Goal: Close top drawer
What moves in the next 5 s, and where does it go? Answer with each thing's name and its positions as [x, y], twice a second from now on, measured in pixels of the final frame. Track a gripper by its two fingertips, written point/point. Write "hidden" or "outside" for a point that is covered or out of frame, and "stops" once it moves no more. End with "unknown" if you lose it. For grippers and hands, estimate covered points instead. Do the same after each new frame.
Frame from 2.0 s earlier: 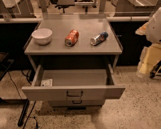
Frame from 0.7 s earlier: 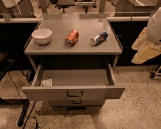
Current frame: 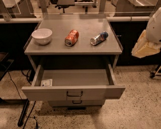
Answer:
gray drawer with black handle: [74, 81] [74, 81] [74, 81] [74, 81] [74, 81] [74, 81] [74, 80] [74, 79] [74, 79] [74, 77] [74, 75]
robot gripper with yellow fingers: [132, 52]/[133, 55] [125, 67]/[126, 70] [114, 84]/[115, 87] [114, 87]/[114, 90] [110, 92]/[111, 95] [109, 92]/[109, 94] [107, 90]/[108, 93] [108, 90]/[108, 92] [108, 89]/[108, 92] [109, 84]/[108, 97] [110, 79]/[108, 101]

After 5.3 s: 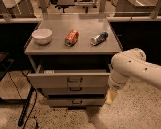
gray drawer with black handle: [74, 73] [74, 73] [74, 73] [74, 73] [74, 73] [74, 73] [74, 73] [74, 73] [75, 71] [75, 69] [75, 69]
robot gripper with yellow fingers: [111, 75]/[108, 104] [109, 81]/[108, 96] [107, 86]/[107, 88] [105, 83]/[106, 85] [104, 81]/[104, 83] [103, 80]/[103, 83] [103, 80]/[103, 82] [103, 78]/[103, 84] [105, 72]/[103, 90] [105, 69]/[102, 92] [104, 71]/[102, 85]

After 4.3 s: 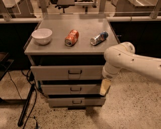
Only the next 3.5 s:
robot gripper with yellow fingers: [106, 68]/[102, 94] [104, 70]/[102, 88] [103, 72]/[102, 81] [102, 74]/[102, 76] [102, 74]/[102, 76] [102, 72]/[102, 78] [103, 67]/[101, 83] [104, 64]/[100, 86]

